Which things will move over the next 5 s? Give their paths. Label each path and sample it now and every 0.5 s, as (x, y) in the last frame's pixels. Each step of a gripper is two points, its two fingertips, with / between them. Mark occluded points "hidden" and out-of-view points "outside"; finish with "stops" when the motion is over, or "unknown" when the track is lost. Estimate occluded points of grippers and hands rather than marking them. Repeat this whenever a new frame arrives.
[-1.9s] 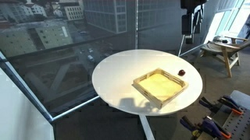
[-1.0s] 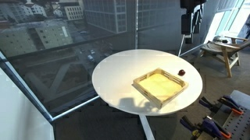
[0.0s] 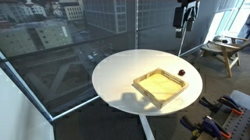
gripper: (189, 31)/(179, 38) (190, 29)/(179, 34) (193, 28)/(181, 32) (197, 26)/(185, 30) (202, 26)/(189, 29) (202, 27)/(189, 29) (200, 30)/(187, 32) (200, 30)/(187, 32) (200, 30)/(187, 32) (198, 31)/(185, 33) (195, 31)/(182, 33)

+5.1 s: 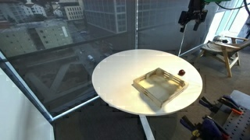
gripper: (195, 31)/(182, 33) (194, 31)/(181, 33) (193, 31)/(180, 32) (191, 32)/(179, 33) (190, 35)/(178, 36) (188, 39)/(176, 40) (188, 42)/(176, 43) (189, 45)/(177, 45) stops

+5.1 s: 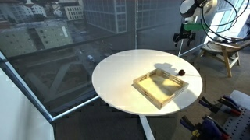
gripper: (188, 46)/(176, 47) (188, 48)/(177, 49) (190, 51)/(179, 52) (191, 54)/(180, 55) (191, 57)/(180, 58) (191, 60)/(180, 61) (191, 63)/(181, 64) (192, 66)/(181, 67) (191, 68)/(180, 69) (189, 69)/(179, 70) (189, 70)/(179, 71)

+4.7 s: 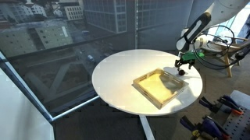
small dark red round fruit: (182, 72) (182, 72) (183, 72) (184, 72) (184, 71) (183, 68) (181, 64) (179, 61) (177, 57) (175, 53) (174, 51)
gripper: (189, 69)/(179, 71) (190, 70)/(179, 72) (189, 71)/(180, 73) (188, 72)/(181, 73) (189, 71)/(182, 72) (187, 68)/(181, 69) (185, 64)/(178, 65) (183, 61)/(176, 62) (181, 57)/(174, 58) (179, 53)/(172, 54) (178, 51)/(172, 51)

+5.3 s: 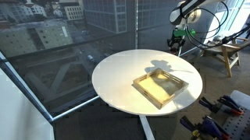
small dark red round fruit: (174, 51) (171, 50) (169, 50) (170, 51) (173, 51) (176, 52) (177, 53) (178, 55) stops
gripper: (177, 51)/(171, 51) (174, 51)/(168, 51) (172, 50)/(165, 51) (174, 51)/(167, 52) (177, 51)/(171, 52) (180, 52)/(174, 53) (182, 53)/(175, 55) (183, 54)/(176, 56) stops

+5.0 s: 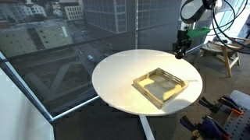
small dark red round fruit: (179, 56) (178, 56) (174, 56) (170, 57) (168, 58) (167, 61) (164, 65) (162, 69) (161, 72) (161, 75) (160, 78)
gripper: (183, 55)/(177, 57) (182, 55)/(176, 57) (178, 55)/(172, 57) (174, 57)/(168, 59) (172, 57)/(166, 60) (171, 59)/(165, 62) (168, 64)/(163, 66) (165, 67)/(160, 70) (165, 71)/(160, 74) (165, 74)/(160, 77) (163, 77)/(159, 80)

